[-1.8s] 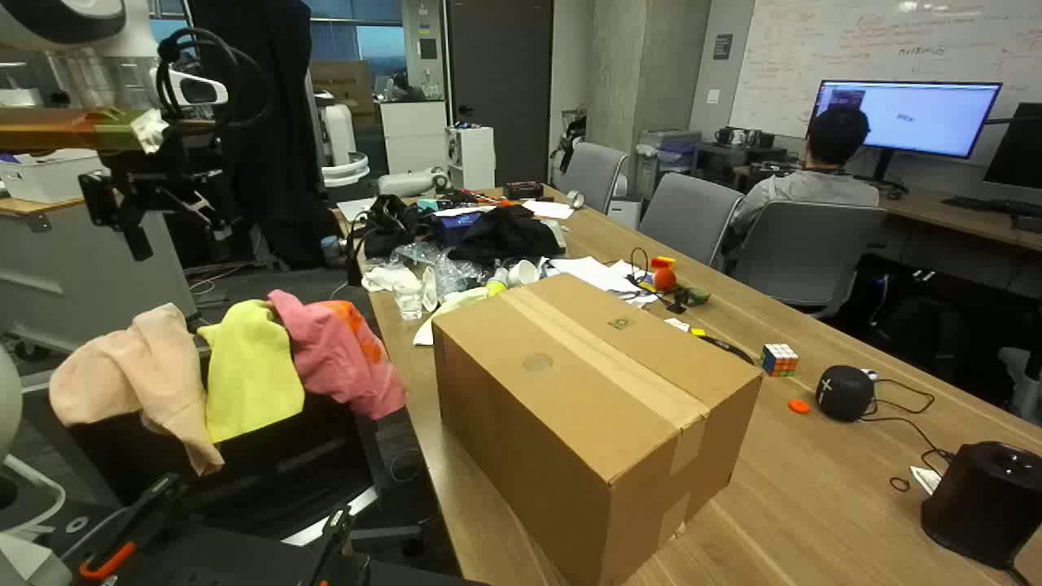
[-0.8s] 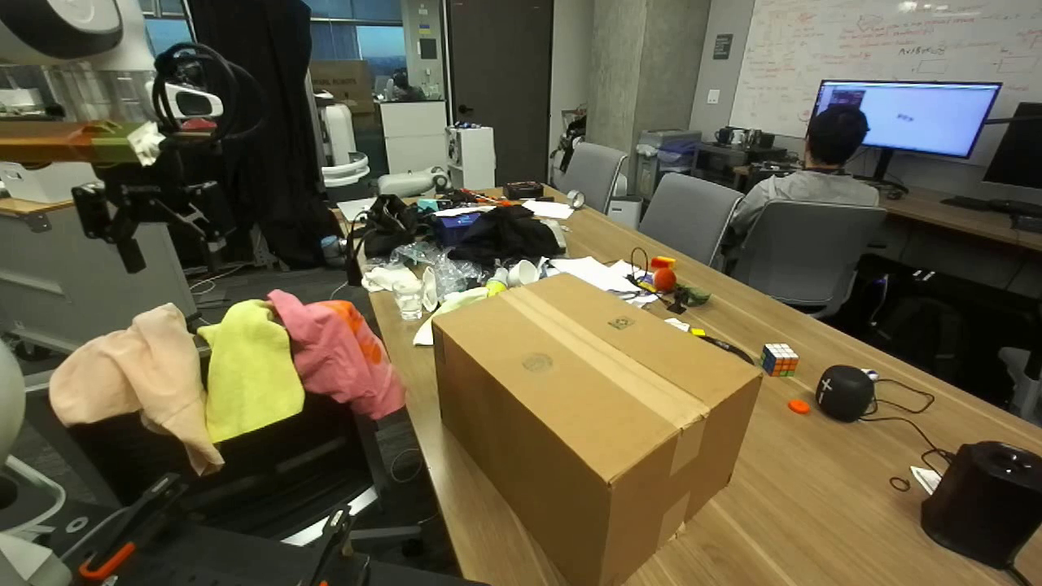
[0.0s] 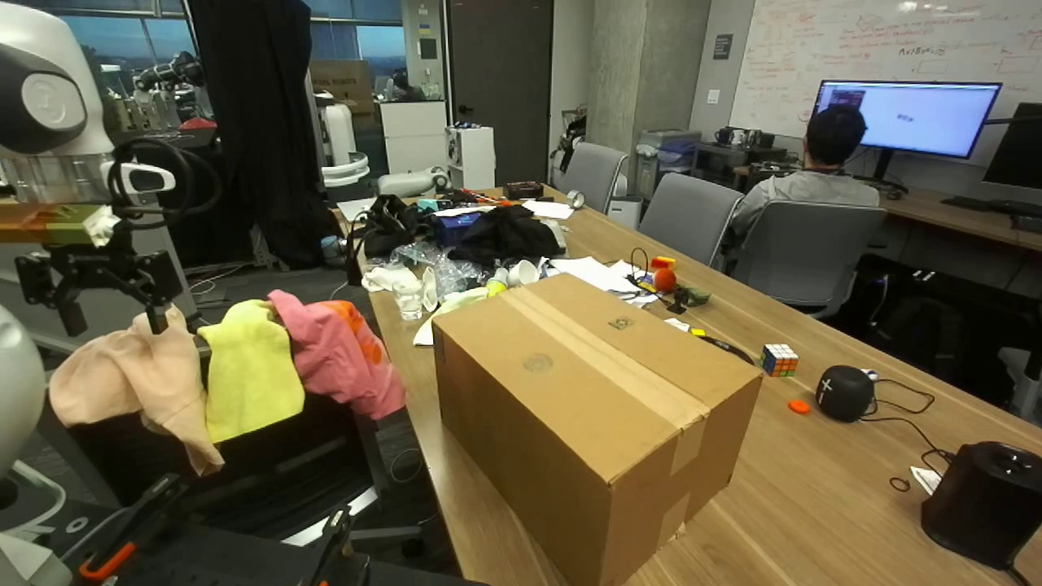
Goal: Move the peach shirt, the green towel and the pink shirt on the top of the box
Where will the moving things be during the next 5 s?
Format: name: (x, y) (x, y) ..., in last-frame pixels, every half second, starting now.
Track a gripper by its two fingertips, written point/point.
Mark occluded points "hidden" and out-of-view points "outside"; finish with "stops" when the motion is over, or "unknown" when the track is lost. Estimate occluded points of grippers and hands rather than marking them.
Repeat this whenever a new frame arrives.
peach shirt: (138, 379) (138, 379) (139, 381) (138, 383) (137, 377) (160, 346) (244, 291) (328, 236) (395, 215) (471, 210) (543, 210)
gripper: (160, 328)/(83, 332) (133, 343)/(55, 346) (128, 367)/(61, 372) (115, 374)/(90, 376) (114, 355)/(104, 356) (159, 278)/(150, 279) (206, 229)/(199, 230) (300, 170)/(294, 170) (382, 142)/(378, 142) (456, 134)/(453, 135) (539, 127)/(535, 127)

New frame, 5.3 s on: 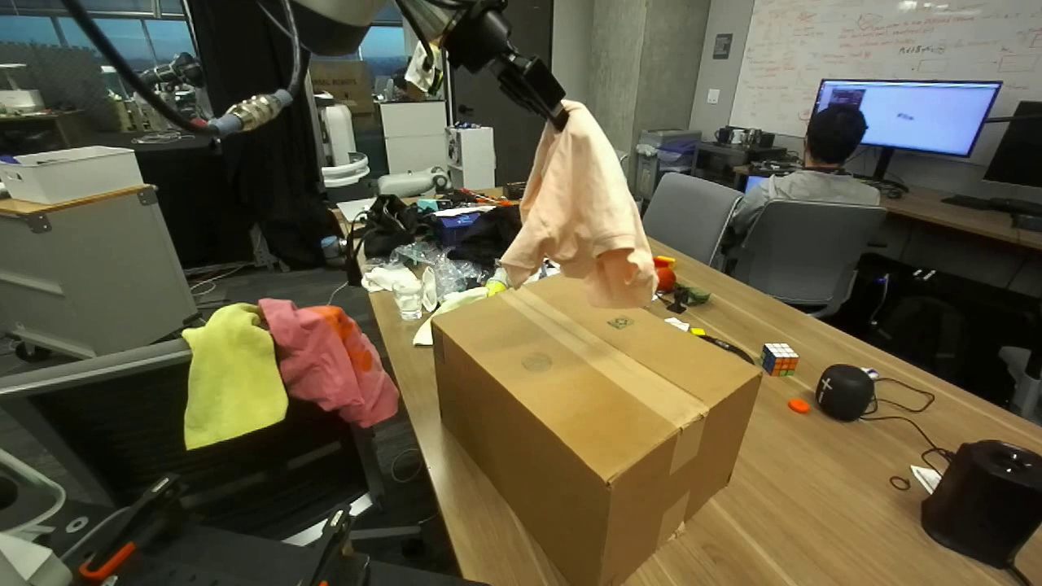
peach shirt: (580, 212) (579, 268) (578, 325) (578, 363) stops
yellow-green towel: (234, 376) (234, 376) (234, 376) (234, 376) (234, 376) (234, 376) (234, 376) (234, 376) (243, 374) (255, 371) (256, 369)
gripper: (568, 125)/(565, 126) (590, 129)/(582, 131) (560, 150)/(537, 157) (401, 220)/(377, 223) (309, 275)/(272, 277) (227, 326)/(177, 323) (159, 342)/(95, 338) (178, 342)/(111, 347) (221, 324)/(160, 336) (242, 317)/(201, 328) (232, 323)/(222, 326)

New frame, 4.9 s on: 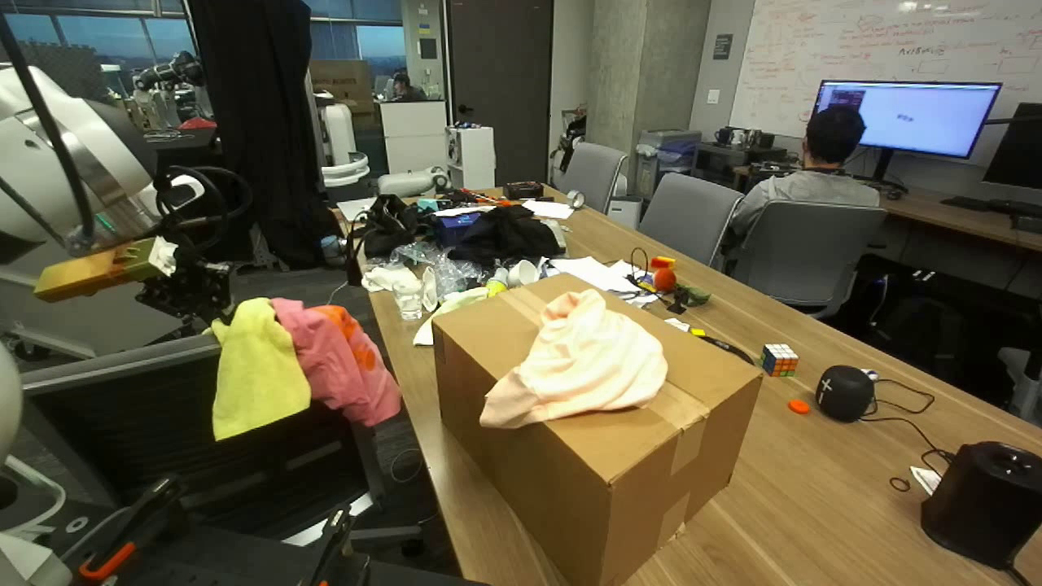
yellow-green towel: (259, 370) (237, 365) (200, 319) (215, 271) (236, 226) (310, 202) (415, 184) (511, 173) (584, 174) (622, 208) (619, 282)
gripper: (234, 323)/(219, 327) (223, 309)/(220, 310) (201, 245)/(198, 246) (202, 195)/(199, 195) (231, 159)/(228, 159) (304, 133)/(302, 133) (412, 116)/(410, 116) (513, 90)/(512, 91) (592, 76)/(591, 77) (639, 93)/(628, 99) (587, 127)/(557, 145)

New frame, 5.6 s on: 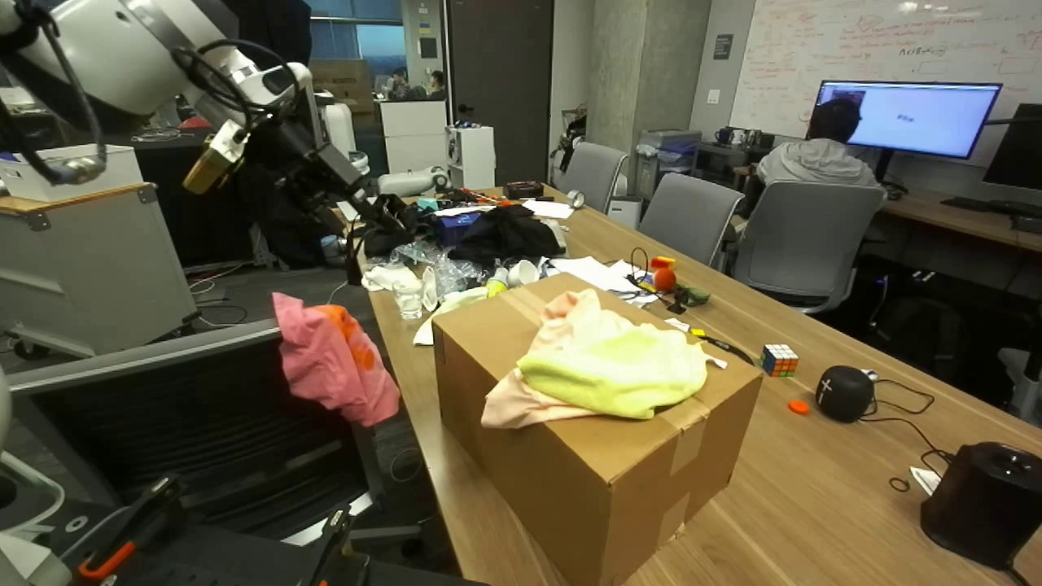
pink shirt with orange print: (335, 360) (335, 360) (335, 360) (335, 360) (335, 360) (335, 360) (335, 360) (335, 360) (334, 361) (331, 351) (327, 317)
gripper: (373, 214)/(344, 228) (288, 259)/(244, 274) (231, 294)/(171, 304) (229, 316)/(167, 328) (267, 291)/(215, 307) (300, 266)/(255, 285) (314, 280)/(271, 299) (325, 291)/(294, 307) (318, 299)/(311, 303) (315, 285)/(314, 286) (316, 223)/(314, 224)

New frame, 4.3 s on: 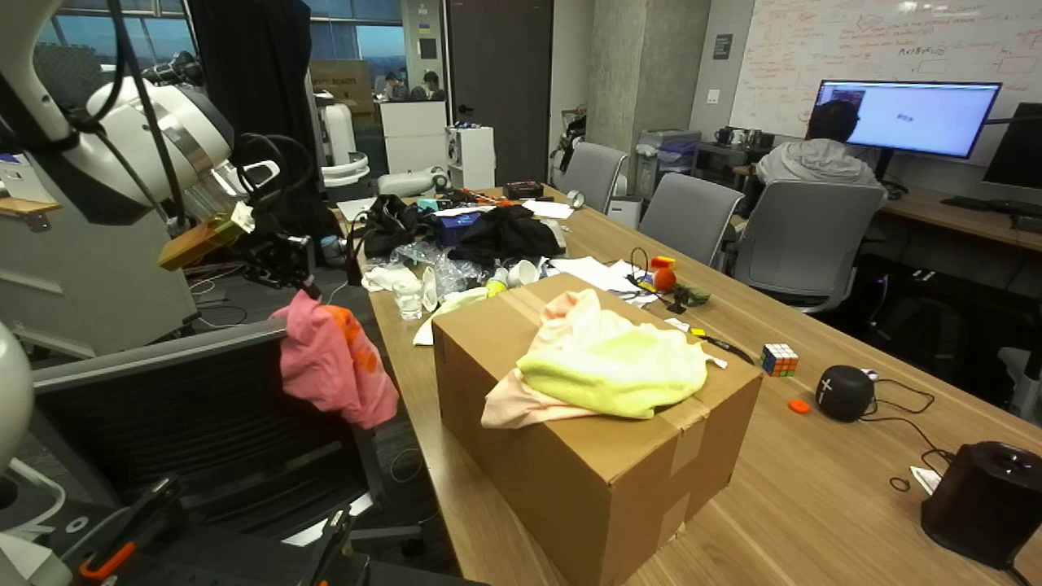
pink shirt with orange print: (334, 361) (327, 330) (335, 283) (349, 242) (379, 212) (426, 202) (477, 195) (527, 188) (529, 243) (526, 302) (526, 314)
gripper: (315, 295)/(314, 296) (315, 244)/(313, 245) (324, 191)/(322, 191) (338, 146)/(336, 146) (367, 111)/(366, 111) (429, 92)/(428, 93) (487, 75)/(486, 75) (538, 69)/(537, 69) (554, 67)/(550, 70) (551, 67)/(530, 81) (484, 108)/(450, 122)

